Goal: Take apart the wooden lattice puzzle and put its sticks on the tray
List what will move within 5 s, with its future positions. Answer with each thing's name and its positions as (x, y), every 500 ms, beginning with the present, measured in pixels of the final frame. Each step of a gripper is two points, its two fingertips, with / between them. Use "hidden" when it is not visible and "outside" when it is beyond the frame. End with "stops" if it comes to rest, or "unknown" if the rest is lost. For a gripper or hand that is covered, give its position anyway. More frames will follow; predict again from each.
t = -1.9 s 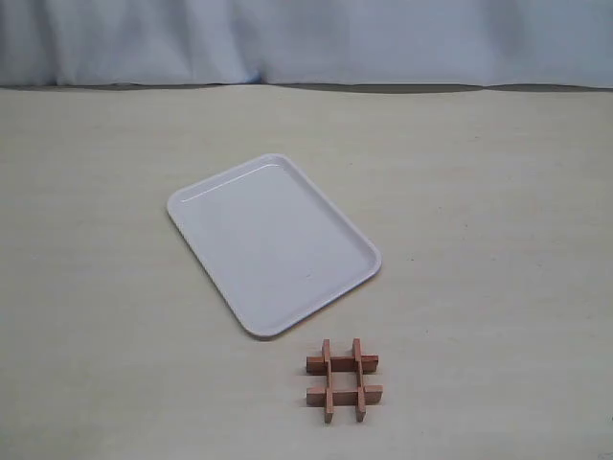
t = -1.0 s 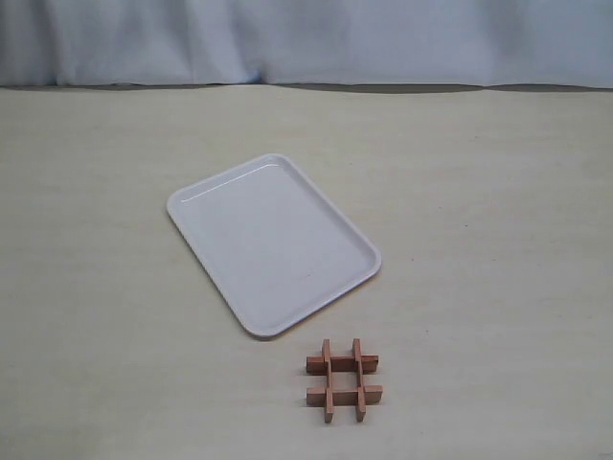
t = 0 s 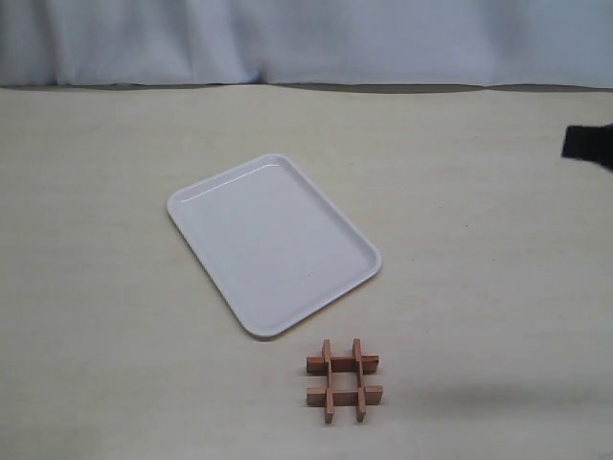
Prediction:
notched wooden stick: (359, 379) (359, 379) (359, 379) (359, 379) (359, 379) (359, 379) (360, 374) (362, 348) (354, 292) (324, 200) (291, 210)
notched wooden stick: (328, 380) (328, 380) (328, 380) (328, 380) (328, 380) (328, 380) (328, 376) (331, 357) stops
notched wooden stick: (345, 396) (345, 396) (345, 396) (345, 396) (345, 396) (345, 396) (345, 391) (348, 368) (351, 361) stops
notched wooden stick: (342, 364) (342, 364) (342, 364) hidden (342, 364) (342, 364) (342, 360) (341, 340) (343, 334) stops
robot's right gripper: (593, 136)/(598, 137) (446, 284)/(449, 281) (371, 335)/(374, 328) (344, 360)/(372, 340) (337, 332)/(369, 323) (336, 340)/(369, 337) (350, 335)/(364, 335) (345, 308)/(351, 307) (345, 256)/(351, 254) (296, 148)/(302, 146) (269, 184)/(278, 181)

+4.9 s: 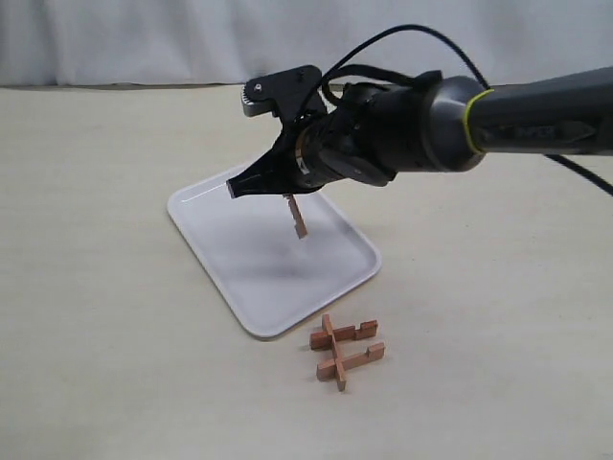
notched wooden stick: (293, 209) (282, 215) (271, 222) stops
notched wooden stick: (333, 353) (333, 353) (333, 353) (333, 353) (333, 353) (333, 353) (333, 353) (332, 349) (331, 348) (347, 311) (325, 226)
robot's right gripper: (277, 178)/(282, 176) (267, 170)/(296, 158) (378, 203)/(390, 195) (399, 335)/(420, 324) (350, 406)/(383, 382) (321, 413)/(353, 391) (329, 391)/(356, 373) (332, 380)/(361, 365) (338, 377)/(345, 373) (357, 340)/(363, 337) (326, 243)/(332, 240)

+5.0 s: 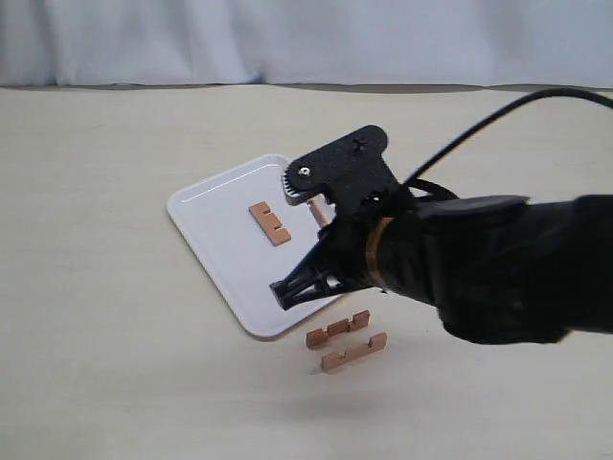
notched wooden stick: (325, 226) (285, 233) (245, 239) (237, 241) (237, 241) (237, 241) (237, 241) (237, 241) (237, 241) (237, 241) (230, 246)
notched wooden stick: (353, 353) (353, 353) (353, 353) (353, 353) (353, 353) (353, 353) (353, 353) (353, 353) hidden hidden (299, 258)
robot's right gripper: (326, 243)/(332, 240) (253, 235)/(259, 232) (241, 248)/(253, 241) (227, 234)/(265, 211) (283, 308)/(340, 249) (324, 352)/(401, 305) (316, 365)/(396, 324) (323, 359)/(384, 330) (293, 274)/(361, 250) (253, 235)/(311, 206) (246, 232)/(322, 198)

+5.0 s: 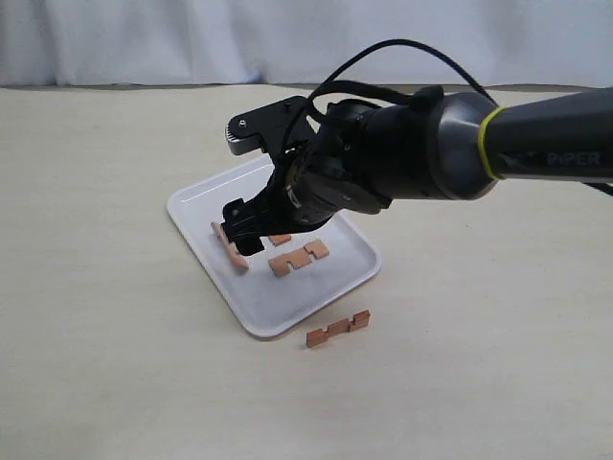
notched wooden stick: (337, 329) hidden hidden (338, 329) (339, 333) (341, 336) (342, 337) (342, 337) (342, 333) (342, 323) (301, 264)
robot's right gripper: (246, 232)/(322, 198) (307, 291)/(358, 219) (333, 380)/(351, 291) (334, 373)/(349, 289) (336, 364)/(347, 309) (345, 338)/(345, 334) (335, 287)/(336, 283) (340, 348)/(353, 300) (355, 353)/(366, 305) (373, 344)/(374, 337) (314, 247)/(317, 241)

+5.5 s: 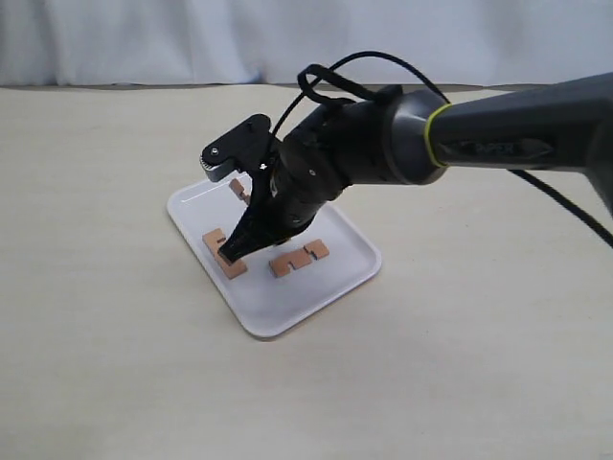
notched wooden stick: (252, 203) (240, 240) stops
robot's right gripper: (266, 233)/(271, 230) (239, 236)/(278, 208) (300, 238)/(307, 232) (386, 250)/(390, 248) outside outside outside outside outside stops

